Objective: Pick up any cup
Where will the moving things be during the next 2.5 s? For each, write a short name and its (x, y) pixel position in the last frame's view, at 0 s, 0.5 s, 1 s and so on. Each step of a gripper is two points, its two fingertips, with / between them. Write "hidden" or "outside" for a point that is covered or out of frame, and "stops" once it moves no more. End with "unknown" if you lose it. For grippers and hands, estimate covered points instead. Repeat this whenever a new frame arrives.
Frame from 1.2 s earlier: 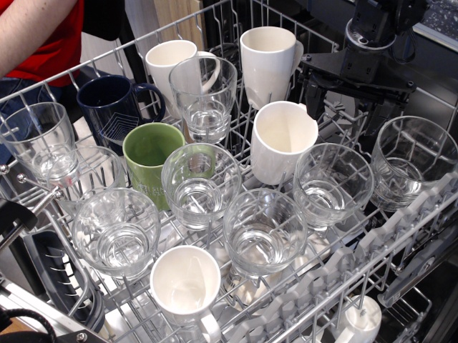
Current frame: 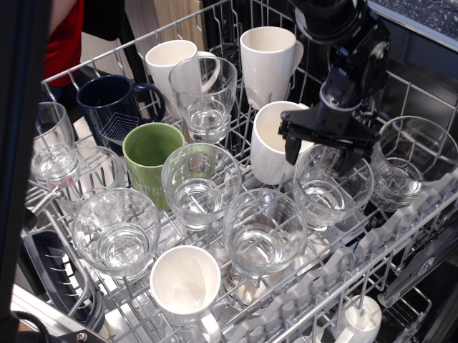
clear glass tumbler: (332, 186) (332, 186) (332, 186) (333, 186) (342, 181) (351, 177)
black robot gripper: (291, 164)/(341, 175) (290, 172)/(338, 181) (288, 182)/(328, 188) (288, 186)/(309, 188) (297, 179)/(314, 177) (306, 172)/(323, 167)

